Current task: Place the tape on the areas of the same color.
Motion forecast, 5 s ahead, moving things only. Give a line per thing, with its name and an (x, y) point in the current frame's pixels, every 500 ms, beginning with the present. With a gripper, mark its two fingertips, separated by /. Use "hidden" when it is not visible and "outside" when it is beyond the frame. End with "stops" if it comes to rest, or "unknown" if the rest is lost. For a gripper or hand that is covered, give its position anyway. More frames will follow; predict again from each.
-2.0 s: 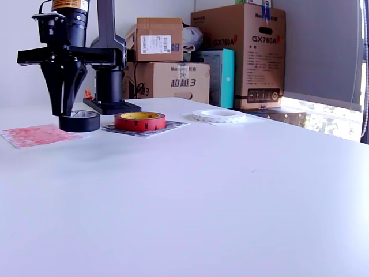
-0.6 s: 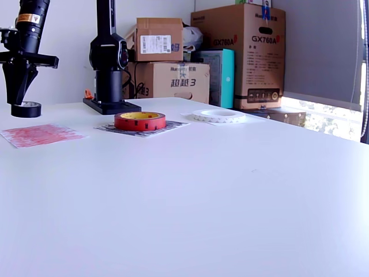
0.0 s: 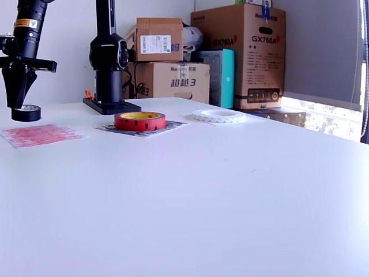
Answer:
black tape roll: (26, 113) (56, 105) (110, 97) (154, 91) (166, 109) (162, 123) (158, 136) stops
black robot gripper: (11, 107)/(18, 109) (38, 99)/(46, 100) (90, 92)/(99, 93) (134, 88)/(142, 89) (146, 105)/(156, 104) (141, 115)/(154, 114) (137, 125)/(152, 125) (132, 108)/(148, 108) (127, 95)/(144, 96) (118, 102)/(135, 102) (109, 108)/(127, 108)

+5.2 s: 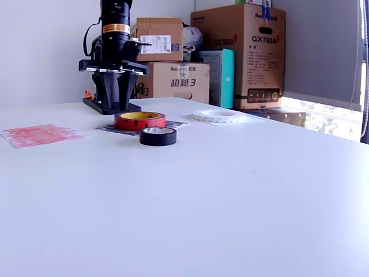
red tape roll: (140, 121) (139, 121) (135, 121) (129, 114) (116, 92) (44, 97) (6, 115) (12, 121) (28, 124) (33, 129) (34, 132)
black robot gripper: (105, 110)/(123, 110) (108, 115)/(124, 115) (105, 119)/(120, 119) (101, 115)/(112, 115) (86, 93)/(98, 92) (17, 95)/(27, 95) outside outside (5, 121)/(14, 122) (7, 125)/(20, 126) (9, 122)/(26, 123)

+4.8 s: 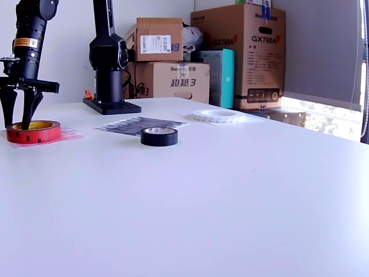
black robot gripper: (9, 128)/(25, 129) (13, 103)/(30, 105) (48, 72)/(69, 74) (105, 71)/(129, 72) (131, 96)/(154, 96) (143, 114)/(165, 114) (134, 121)/(156, 120) (132, 125)/(153, 125) (137, 128)/(158, 127) (137, 132)/(158, 130) (136, 130)/(156, 129)

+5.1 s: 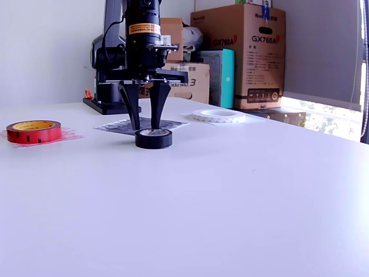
black tape roll: (154, 139) (154, 139) (154, 139) (154, 139) (154, 139) (153, 139) (150, 138) (149, 136) (148, 115) (142, 90) (142, 96)
black robot gripper: (136, 129)/(155, 129) (131, 126)/(151, 125) (126, 122)/(147, 121) (125, 123)/(147, 123) (125, 125)/(147, 125) (123, 131)/(146, 130) (121, 138)/(143, 137) (123, 140)/(141, 139) (128, 119)/(138, 118) (124, 93)/(133, 92) (125, 99)/(133, 98)

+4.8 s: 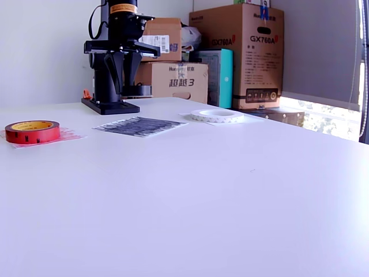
black tape roll: (137, 91) (146, 103) (145, 109) (142, 114) (140, 118) (138, 122) stops
black robot gripper: (120, 93)/(128, 92) (130, 106)/(138, 106) (129, 111)/(138, 110) (127, 109)/(139, 109) (125, 107)/(141, 107) (124, 106)/(142, 106) outside outside outside outside (145, 0)/(159, 2)

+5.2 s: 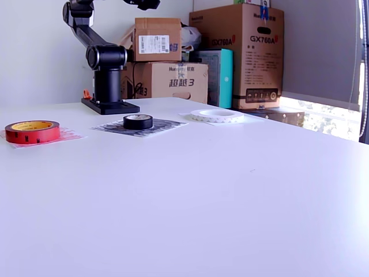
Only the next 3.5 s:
black robot gripper: (145, 0)/(159, 2) (143, 1)/(158, 7) (142, 7)/(156, 16) (144, 20)/(157, 30) (149, 24)/(155, 28) (150, 25)/(153, 27) stops

